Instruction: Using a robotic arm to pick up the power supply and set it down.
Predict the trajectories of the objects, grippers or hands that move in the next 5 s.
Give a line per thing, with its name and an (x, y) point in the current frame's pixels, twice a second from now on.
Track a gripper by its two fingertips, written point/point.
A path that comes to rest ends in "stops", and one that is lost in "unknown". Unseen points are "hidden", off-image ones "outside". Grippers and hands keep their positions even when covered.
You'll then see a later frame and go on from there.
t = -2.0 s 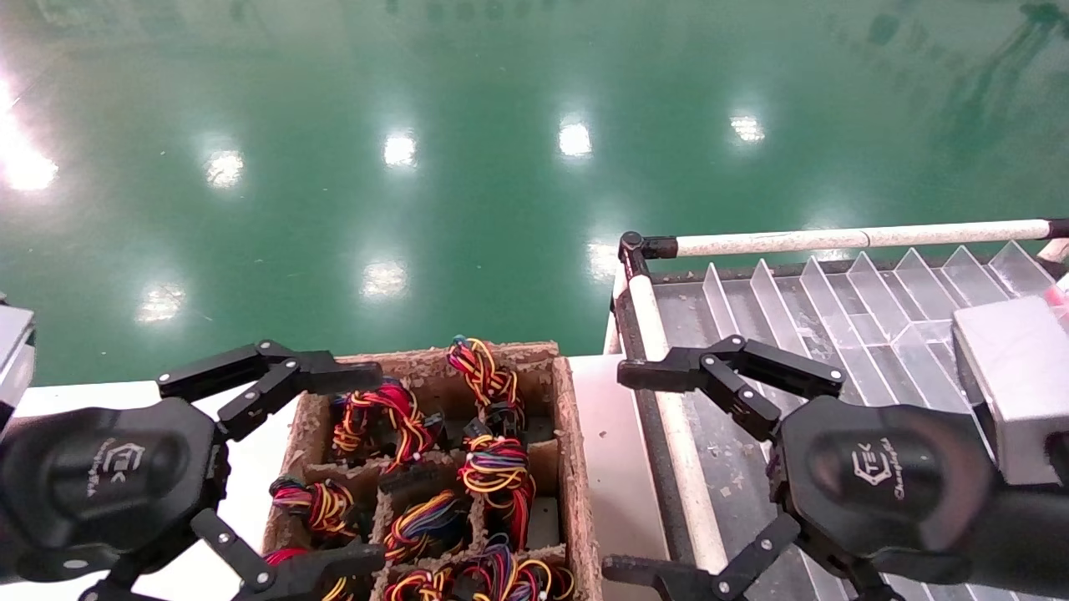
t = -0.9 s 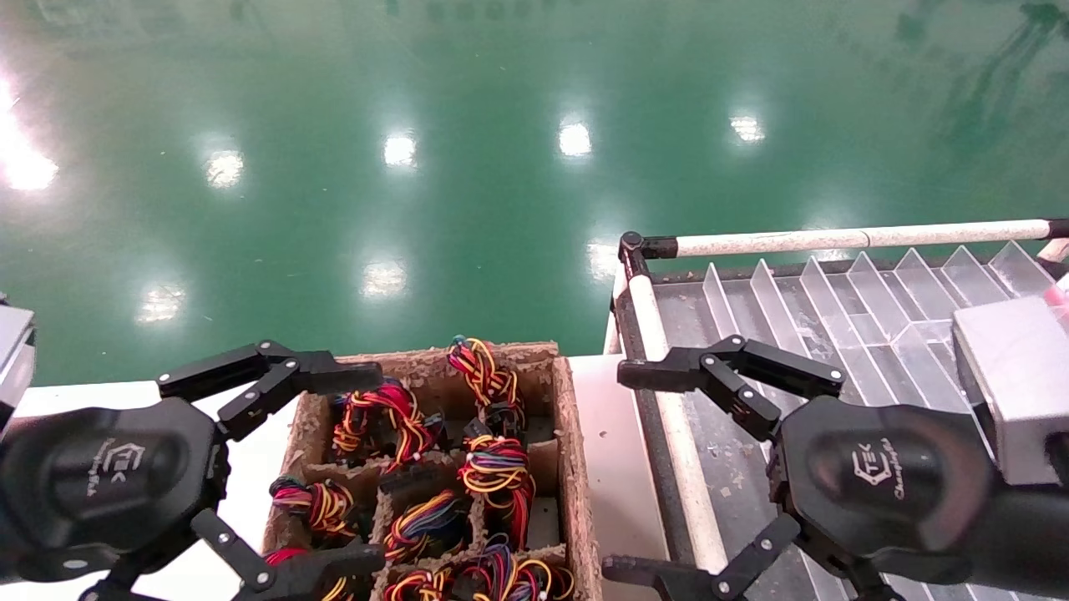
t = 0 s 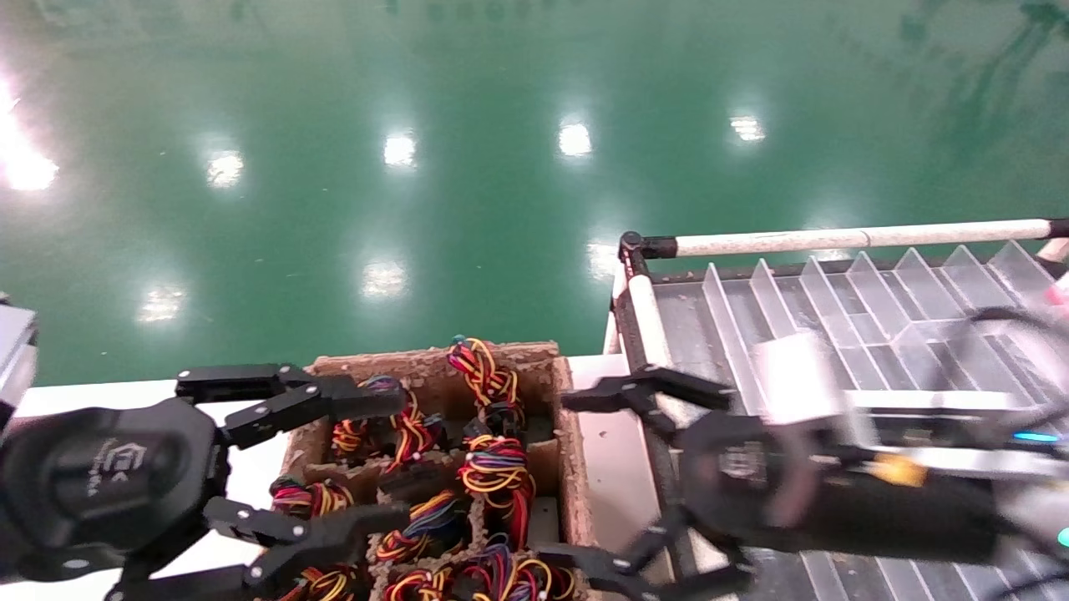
gray power supply with colored cables: (513, 494) (513, 494) (513, 495) (513, 498) (513, 493) (524, 449) (595, 322) (716, 249) (717, 246) (701, 233) (692, 237)
robot's left gripper: (369, 524)/(368, 409) (383, 486)/(381, 437) (385, 467)/(385, 454) stops
robot's right gripper: (577, 540)/(589, 421) (527, 518)/(539, 429) (511, 507)/(520, 439) (503, 483)/(507, 449) (508, 459)/(509, 449) (528, 364)/(528, 357) (619, 138)/(620, 131) (743, 88)/(745, 82) (748, 130)/(750, 125) (723, 105)/(726, 101) (691, 135)/(693, 131)

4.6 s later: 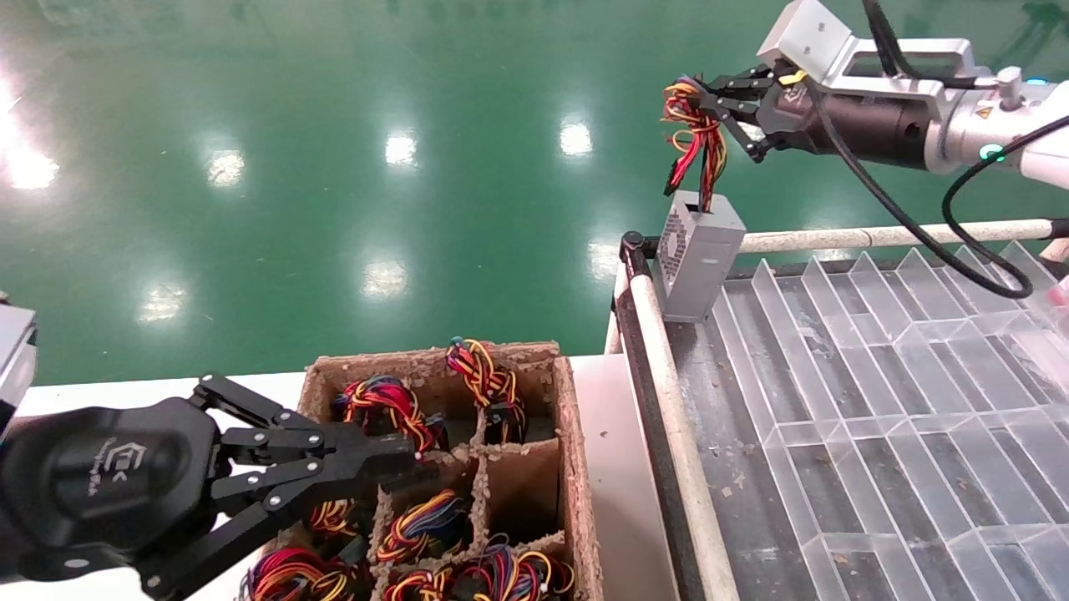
gray power supply with colored cables: (698, 229) (691, 239) (683, 247) (675, 253) stops
robot's left gripper: (385, 464)/(385, 457) (385, 464)/(385, 457) (385, 464)/(385, 457) (385, 464)/(385, 457) (385, 464)/(385, 457) (385, 472)/(384, 450) (379, 500)/(378, 426) (363, 535)/(363, 402) (354, 549)/(355, 393) stops
robot's right gripper: (716, 107)/(718, 103) (688, 139)/(690, 136) (679, 138)/(683, 130) (653, 147)/(666, 116) (630, 196)/(658, 137) (628, 257)/(660, 183) (635, 362)/(659, 266) (649, 549)/(653, 400) (652, 575)/(653, 417) (650, 560)/(653, 407) (650, 555)/(653, 404)

